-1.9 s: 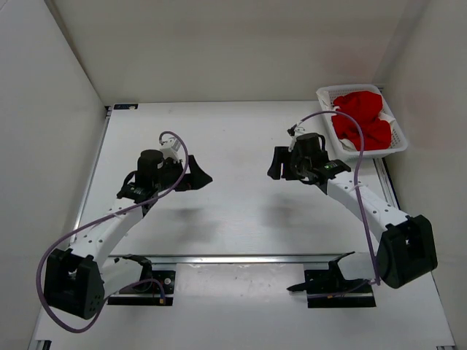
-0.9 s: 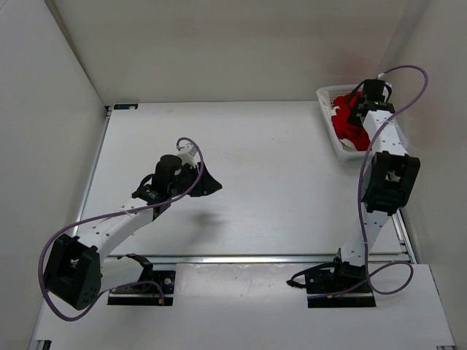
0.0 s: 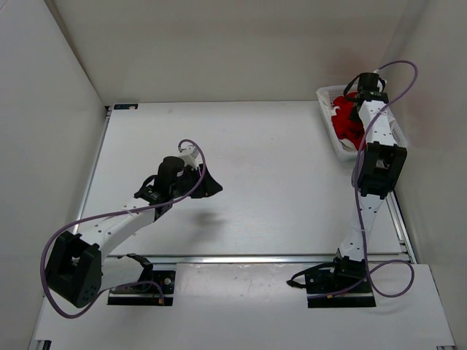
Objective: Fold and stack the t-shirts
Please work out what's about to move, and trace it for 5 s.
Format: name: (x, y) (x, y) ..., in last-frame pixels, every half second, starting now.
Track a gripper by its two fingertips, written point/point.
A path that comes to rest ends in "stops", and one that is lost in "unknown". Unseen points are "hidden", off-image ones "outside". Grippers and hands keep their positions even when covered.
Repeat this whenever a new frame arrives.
red t-shirt: (360, 120) (357, 119) (289, 103) (242, 188) (250, 184) (250, 183) (250, 183) (245, 177) (241, 169) (238, 166) (238, 165)
robot's left gripper: (214, 188)/(222, 187) (215, 186)/(221, 185) (194, 165)/(201, 163) (183, 167)/(191, 163) (182, 210)/(195, 205) (193, 196)/(193, 196) (194, 193)/(194, 193) (193, 183)/(193, 183) (172, 150)/(175, 147) (177, 200)/(181, 197) (191, 203)/(195, 200)
robot's right gripper: (358, 122)/(365, 124) (359, 103)/(361, 103) (309, 30)/(311, 29) (281, 122)/(283, 122) (290, 132)/(294, 134) (272, 179)/(281, 181) (264, 189)/(271, 190) (254, 140)/(256, 141) (275, 143)/(280, 146) (278, 194)/(283, 196) (282, 200)/(291, 202)

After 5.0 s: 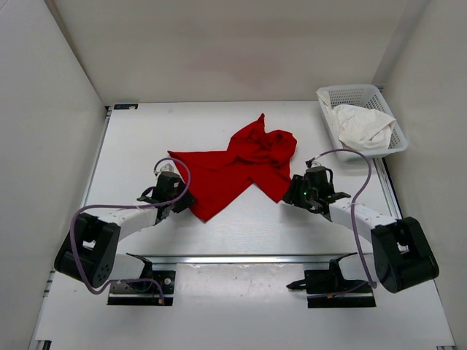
robot's left gripper: (190, 203)/(195, 200) (193, 195)/(193, 195) (184, 158)/(184, 158) (168, 213)/(180, 206) (174, 220)/(181, 213) (178, 193)/(187, 188) (191, 130)/(191, 130) (172, 142)/(172, 142) (184, 116)/(193, 112) (173, 143)/(179, 138) (186, 145)/(189, 140)
robot's right gripper: (283, 198)/(292, 201) (277, 195)/(279, 195) (291, 206)/(293, 206) (297, 220)/(299, 220) (293, 221)/(295, 221) (301, 211)/(303, 212) (299, 214)/(301, 214) (297, 221)/(299, 221) (301, 213)/(303, 214) (297, 210)/(299, 211) (295, 210)/(297, 210)

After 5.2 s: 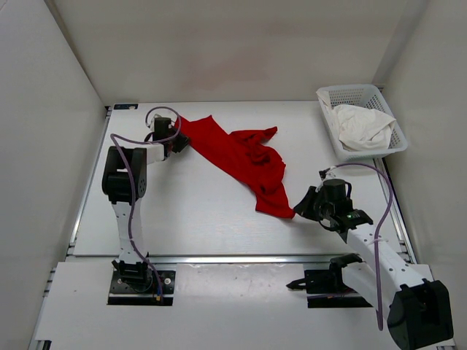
red t-shirt: (242, 159) (240, 159) (239, 158) (239, 151) (235, 153) (235, 155) (251, 66) (236, 132) (228, 161) (226, 157) (224, 153)
robot's left gripper: (188, 143)/(190, 140) (189, 139)/(189, 139) (175, 139)/(175, 139) (142, 93)/(142, 93) (134, 87)/(134, 87) (156, 86)/(156, 86) (127, 68)/(127, 68) (145, 175)/(145, 175) (148, 191)/(148, 191) (147, 179)/(147, 179) (145, 175)/(145, 175)
robot's right gripper: (294, 209)/(296, 210) (293, 210)/(295, 211) (297, 186)/(299, 186) (338, 107)/(341, 107) (351, 43)/(354, 44) (312, 70)/(315, 70) (344, 30)/(347, 30) (312, 185)/(314, 186) (303, 206)/(305, 207) (299, 158)/(301, 159) (291, 138)/(293, 138)

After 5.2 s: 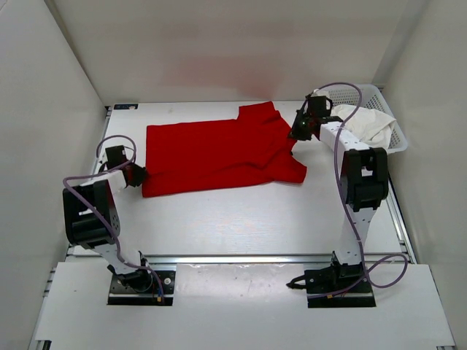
red t-shirt: (223, 152) (223, 152) (223, 152) (223, 152) (224, 151) (224, 150) (225, 152) (228, 164) (230, 174) stops
robot's left gripper: (144, 176)/(146, 174) (148, 174)/(151, 169) (157, 189)/(160, 184) (159, 190)/(160, 188) (156, 186)/(156, 186) (161, 177)/(162, 175) (192, 174)/(194, 173) (183, 195)/(185, 193) (189, 192)/(192, 190) (192, 198)/(196, 196) (194, 198)/(198, 196)
robot's right gripper: (288, 136)/(291, 137) (298, 156)/(300, 157) (301, 178)/(306, 180) (294, 172)/(297, 173) (294, 153)/(295, 154) (298, 155)/(303, 158) (292, 172)/(294, 173) (298, 198)/(299, 199) (272, 189)/(277, 190) (261, 193)/(269, 194) (260, 186)/(263, 187)

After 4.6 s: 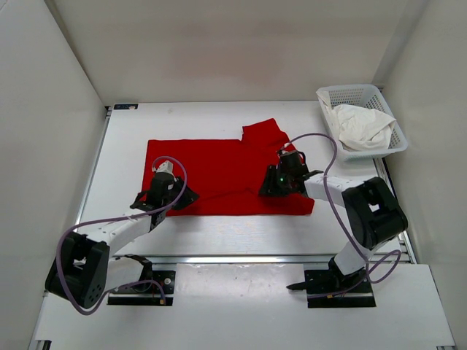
robot's left gripper: (194, 198)/(198, 196) (194, 198)/(198, 196) (194, 197)/(198, 195) (185, 200)/(189, 198) (180, 204)/(183, 201) (201, 196)/(205, 195) (203, 210)/(206, 209) (187, 165)/(190, 163) (160, 143)/(165, 140) (150, 150)/(158, 145) (155, 145)/(160, 142)
robot's right gripper: (259, 192)/(268, 194) (257, 179)/(259, 180) (242, 162)/(250, 162) (279, 191)/(284, 191) (303, 202)/(304, 203) (276, 194)/(278, 195) (263, 207)/(265, 207) (264, 189)/(266, 189) (259, 194)/(261, 194) stops

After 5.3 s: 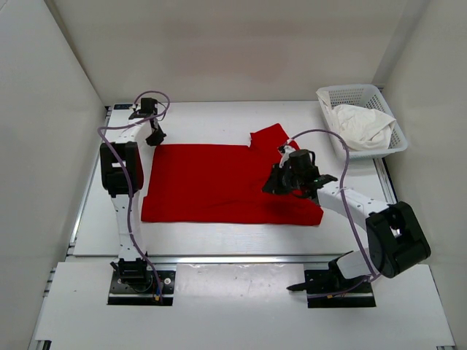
red t-shirt: (233, 182) (233, 182) (233, 182) (233, 182) (233, 182) (232, 183) (231, 185) (231, 188) (232, 195) stops
robot's left gripper: (158, 144)/(158, 144) (161, 146)/(161, 146) (164, 142)/(164, 142) (165, 144)/(165, 144) (165, 143)/(165, 143) (166, 143)/(166, 143) (162, 146)/(162, 146) (150, 155)/(150, 155) (148, 161)/(148, 161) (148, 176)/(149, 176) (154, 166)/(158, 162)
robot's right gripper: (262, 189)/(265, 189) (281, 141)/(288, 142) (280, 124)/(288, 126) (277, 124)/(281, 125) (276, 127)/(278, 127) (280, 121)/(282, 122) (280, 144)/(282, 144) (298, 164)/(300, 165) (304, 191)/(306, 191) (303, 211)/(306, 213) (289, 189)/(291, 189)

